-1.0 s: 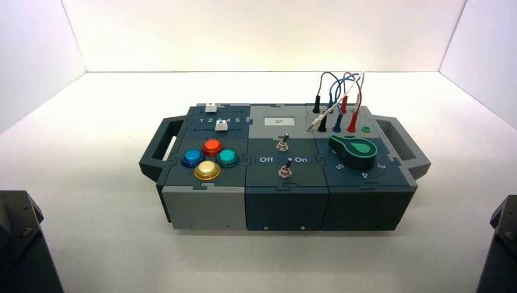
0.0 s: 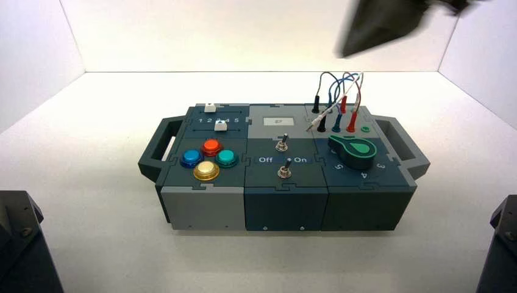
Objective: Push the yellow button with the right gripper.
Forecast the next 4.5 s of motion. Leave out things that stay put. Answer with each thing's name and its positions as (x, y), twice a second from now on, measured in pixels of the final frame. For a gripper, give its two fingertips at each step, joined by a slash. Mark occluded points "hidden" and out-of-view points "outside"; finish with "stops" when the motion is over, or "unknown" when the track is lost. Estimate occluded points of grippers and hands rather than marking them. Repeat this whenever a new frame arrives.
robot's right gripper: (355, 52)/(355, 52) (235, 102)/(236, 102) (209, 152)/(209, 152) (201, 165)/(201, 165) (203, 175)/(203, 175) (202, 176)/(202, 176) (205, 174)/(205, 174) (208, 159)/(208, 159) (210, 165)/(211, 165) (209, 167)/(209, 167)

